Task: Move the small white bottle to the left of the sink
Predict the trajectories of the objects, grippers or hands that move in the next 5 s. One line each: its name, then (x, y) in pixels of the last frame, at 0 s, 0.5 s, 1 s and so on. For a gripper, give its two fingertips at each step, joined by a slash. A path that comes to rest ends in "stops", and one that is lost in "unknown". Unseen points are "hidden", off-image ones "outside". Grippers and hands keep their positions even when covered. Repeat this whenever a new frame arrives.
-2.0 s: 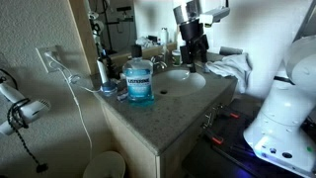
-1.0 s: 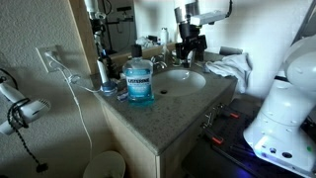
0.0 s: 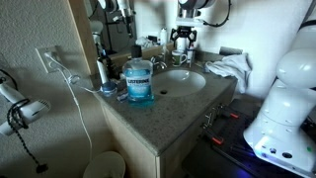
small white bottle: (191, 58) (191, 58) (191, 58) (191, 58) (191, 58) (191, 58) (191, 58) (189, 54) (190, 41) (178, 32) (163, 36)
gripper: (188, 48)/(175, 47) (196, 46)/(183, 45) (197, 50)/(185, 49) (196, 53)/(185, 52) (197, 54)/(186, 52) (194, 55)/(189, 54) (193, 55)/(189, 54) (193, 51)/(188, 50) (194, 40)/(190, 40) (182, 32)/(176, 32) (166, 36)/(160, 36)

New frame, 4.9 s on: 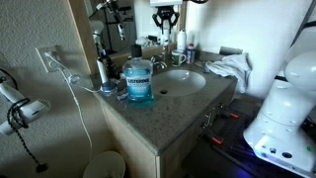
small white bottle: (166, 33) (157, 43) (151, 51) (147, 59) (144, 65) (141, 67) (140, 66) (140, 63) (140, 61) hidden hidden
gripper: (169, 34)/(163, 34) (159, 43)/(153, 44) (154, 52)/(147, 52) (149, 57)/(143, 58) (144, 64)/(138, 64) (142, 64)/(136, 65) (141, 63)/(134, 63) (141, 63)/(135, 63) (143, 62)/(137, 63) (142, 64)/(136, 64) (142, 66)/(137, 67)

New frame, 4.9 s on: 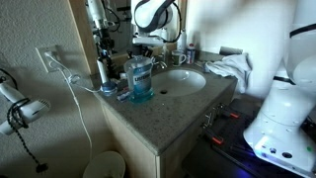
gripper: (142, 66)/(137, 67) (142, 66)/(137, 67) (143, 66)/(137, 67) (146, 65)/(140, 65) (147, 65)/(142, 66) (148, 66)/(142, 67) (146, 68)/(140, 69) (143, 69)/(137, 70) (144, 69)/(135, 71) (146, 66)/(131, 69) (144, 62)/(129, 64)

